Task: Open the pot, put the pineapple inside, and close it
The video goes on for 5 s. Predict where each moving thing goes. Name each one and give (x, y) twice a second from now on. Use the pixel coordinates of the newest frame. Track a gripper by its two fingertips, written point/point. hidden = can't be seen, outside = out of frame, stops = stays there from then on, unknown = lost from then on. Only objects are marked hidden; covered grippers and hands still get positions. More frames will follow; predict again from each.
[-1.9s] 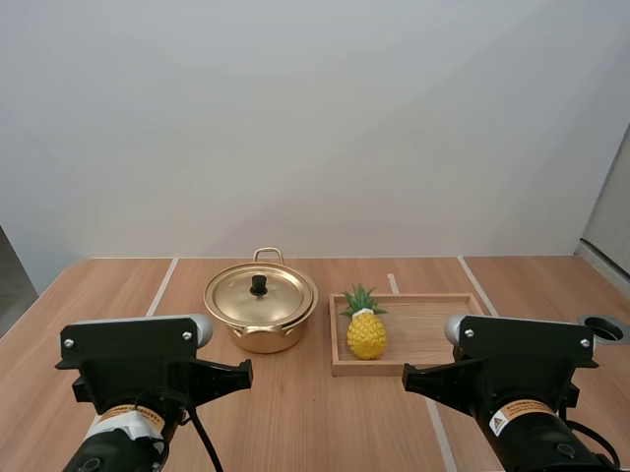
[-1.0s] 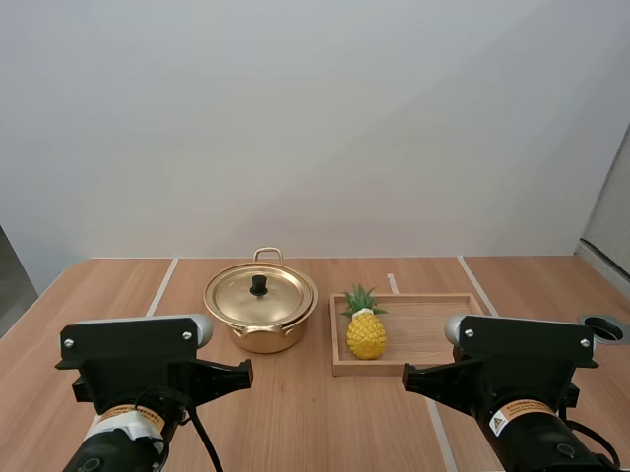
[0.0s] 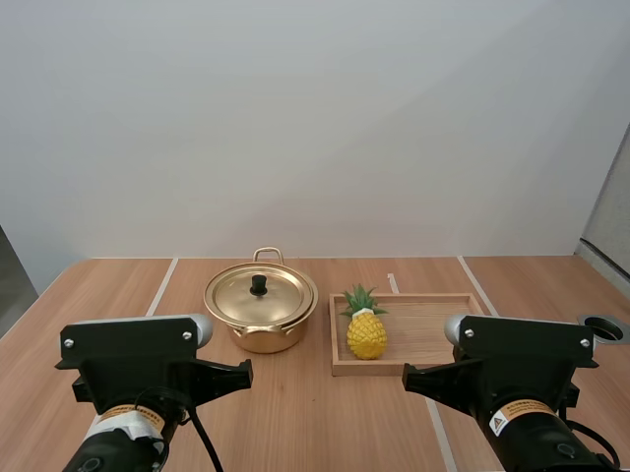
robot's left gripper: (192, 339)/(192, 339) (192, 339)/(192, 339) (192, 339)/(192, 339) (192, 339)/(192, 339) (175, 352)/(197, 347) (137, 337)/(200, 334) (138, 330)/(202, 327) (141, 330)/(204, 325) (112, 259)/(187, 264) (46, 149)/(149, 167) (66, 77)/(160, 99)
robot's right gripper: (463, 349)/(463, 349) (463, 349)/(463, 349) (458, 349)/(458, 349) (461, 349)/(461, 349) (464, 350)/(464, 350) (464, 352)/(464, 352) (492, 372)/(492, 372) (481, 391)/(542, 382) (502, 344)/(565, 320) (528, 222)/(620, 202) (511, 174)/(601, 154)

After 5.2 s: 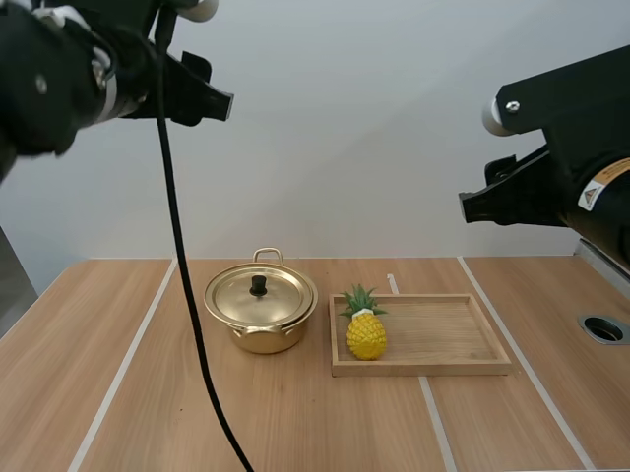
robot's left gripper: (123, 56)/(197, 81) (214, 97)/(266, 117) (241, 184)/(278, 197) (247, 226)/(278, 239) (239, 249)/(266, 266) (243, 271)/(267, 289) (251, 269)/(275, 286) (251, 272)/(275, 289) (254, 280)/(279, 295) (256, 286)/(266, 292) (257, 252)/(267, 258)
robot's right gripper: (498, 171)/(579, 150) (489, 187)/(565, 167) (495, 220)/(570, 202) (496, 243)/(571, 227) (500, 246)/(576, 232) stops

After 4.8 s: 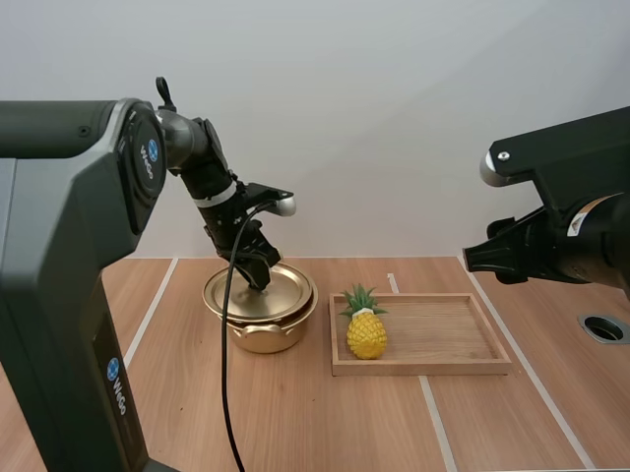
yellow toy pineapple: (365, 326) (365, 326) (365, 326) (365, 326) (365, 326) (365, 326) (366, 326) (365, 326) (361, 326) (357, 326) (356, 295)
robot's left gripper: (255, 279)/(265, 285) (271, 165)/(282, 171) outside outside outside outside outside outside outside outside outside
robot's right gripper: (502, 246)/(578, 232) (502, 244)/(578, 230) (498, 231)/(574, 216) (444, 217)/(510, 218) (373, 290)/(419, 292) (354, 299)/(395, 301) (352, 332)/(392, 332) (346, 332)/(384, 331) (346, 332)/(383, 330) (334, 350)/(371, 347) (343, 339)/(378, 335)

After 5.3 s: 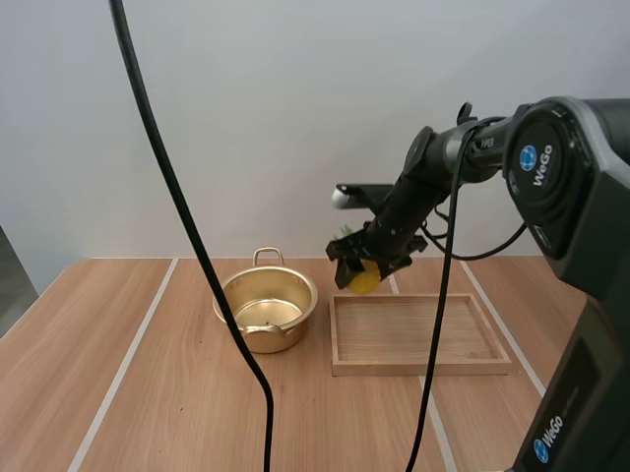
yellow toy pineapple: (357, 265) (368, 107) (428, 0) (370, 70) (293, 157) (287, 205) (281, 252) (277, 290) (281, 291) (282, 290) (276, 299)
robot's right gripper: (341, 281)/(375, 276) (343, 127)/(384, 122) (397, 16)/(452, 7) (362, 12)/(414, 8) (273, 177)/(305, 173) (262, 289)/(285, 273) (275, 312)/(296, 295) (272, 312)/(293, 294) (275, 313)/(294, 294) (286, 310)/(302, 288) (280, 328)/(295, 306)

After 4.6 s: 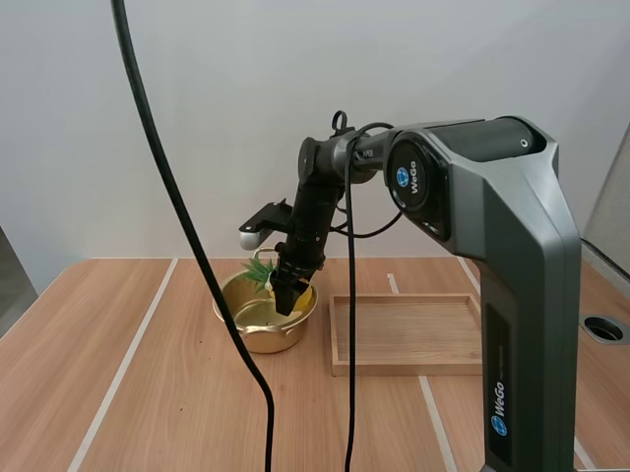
gold pot lid with black knob: hidden hidden hidden hidden hidden hidden hidden hidden (212, 32) (239, 156) (260, 265)
yellow toy pineapple: (282, 290) (275, 301) (274, 305) stops
robot's left gripper: outside outside outside outside outside outside outside outside (199, 15)/(222, 22) (231, 148)/(249, 152) (256, 254)/(270, 257)
robot's right gripper: (286, 313)/(301, 291) (279, 329)/(294, 306) (279, 328)/(298, 307) (278, 327)/(299, 304) (255, 230)/(283, 210) (287, 104)/(327, 81) outside outside outside outside outside

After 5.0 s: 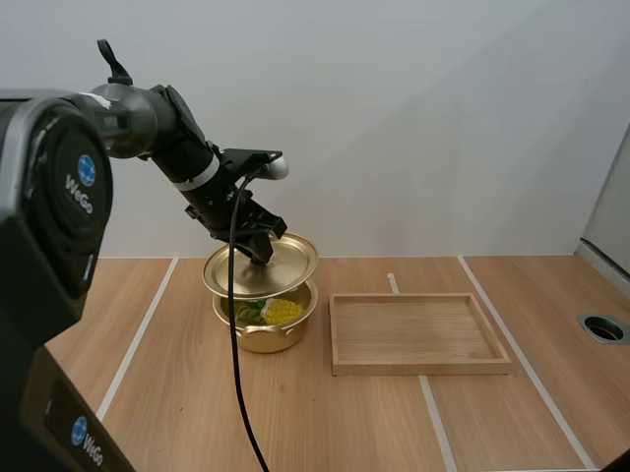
gold pot lid with black knob: (260, 265) (261, 274) (263, 292) stops
robot's left gripper: (256, 254)/(270, 257) (258, 264)/(270, 269) (262, 281)/(272, 287) (263, 284)/(274, 290) (262, 285)/(279, 293) (254, 202)/(288, 216) outside outside outside (45, 174)/(143, 178) (135, 270)/(205, 276)
robot's right gripper: outside outside outside outside outside outside outside outside (535, 50)/outside (489, 180)/(578, 182) (437, 300)/(502, 294)

